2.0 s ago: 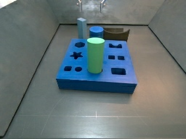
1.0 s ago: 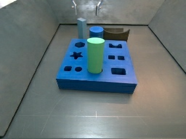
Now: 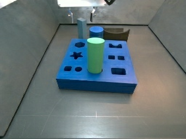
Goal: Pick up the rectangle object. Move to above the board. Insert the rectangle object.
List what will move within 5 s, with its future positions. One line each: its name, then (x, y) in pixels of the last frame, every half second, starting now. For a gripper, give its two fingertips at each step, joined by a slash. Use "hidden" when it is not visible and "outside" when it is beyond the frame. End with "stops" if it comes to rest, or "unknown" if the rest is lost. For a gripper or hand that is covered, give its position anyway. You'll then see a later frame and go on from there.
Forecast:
light blue rectangular block: (82, 31) (82, 31) (82, 31) (82, 31) (81, 30) (83, 23) (86, 14) (89, 5) (90, 1) hidden hidden
gripper: (91, 22)/(75, 23) (89, 25)/(74, 27) (88, 30)/(73, 33) (84, 33)/(77, 34) (84, 33)/(78, 34) (86, 31)/(79, 32) (90, 19)/(83, 21) (92, 6)/(84, 8) outside outside outside

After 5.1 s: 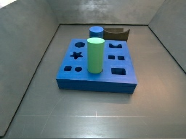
light blue rectangular block: hidden hidden hidden hidden (85, 12) (86, 8) (86, 4) (98, 12) (111, 12) (121, 21) (133, 25)
gripper: outside outside outside outside (95, 13)/(81, 12) (95, 13)/(80, 12) (98, 2)/(81, 1) (110, 13)/(93, 12) (121, 12)/(103, 12) (128, 27)/(112, 27) (137, 34)/(121, 34)

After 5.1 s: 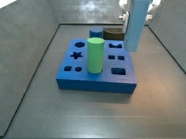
light blue rectangular block: (136, 25) (136, 25) (137, 25) (137, 28) (134, 35) (131, 40) (128, 46) (127, 49) (125, 51) (123, 52) (120, 53)
gripper: (140, 33)/(124, 33) (141, 33)/(125, 32) (140, 31)/(126, 33) (137, 33)/(125, 37) (132, 39)/(124, 44) (128, 44)/(122, 50) (125, 50)/(120, 56) (125, 52)/(120, 58) (125, 54)/(116, 58) (125, 55)/(114, 58) (124, 57)/(111, 58)

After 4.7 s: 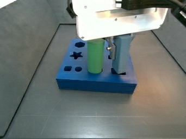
light blue rectangular block: (121, 53) (118, 53) (115, 54) (112, 55) (109, 54) (110, 53) (113, 53) (116, 54) (119, 54) (124, 52) (127, 50)
gripper: (125, 56)/(113, 58) (124, 58)/(111, 58) (122, 59)/(109, 58) (120, 61)/(108, 58) (118, 62)/(108, 58) (119, 62)/(110, 57) (122, 64)/(115, 57) (122, 65)/(117, 58) (127, 65)/(121, 58) (133, 62)/(127, 56) (133, 61)/(129, 55)

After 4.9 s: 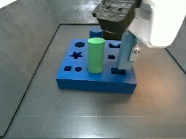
light blue rectangular block: (128, 49) (125, 52) (123, 56) (123, 55) (122, 54) (122, 54) (120, 58) (119, 62) (119, 66) (119, 67) (121, 67)
gripper: (134, 61)/(129, 55) (131, 63)/(128, 57) (129, 67)/(127, 60) (125, 68)/(123, 60) (128, 66)/(126, 59) (127, 65)/(125, 58) (127, 67)/(124, 59) (124, 75)/(122, 67) (123, 80)/(122, 72) (123, 79)/(122, 71) (126, 79)/(124, 70)

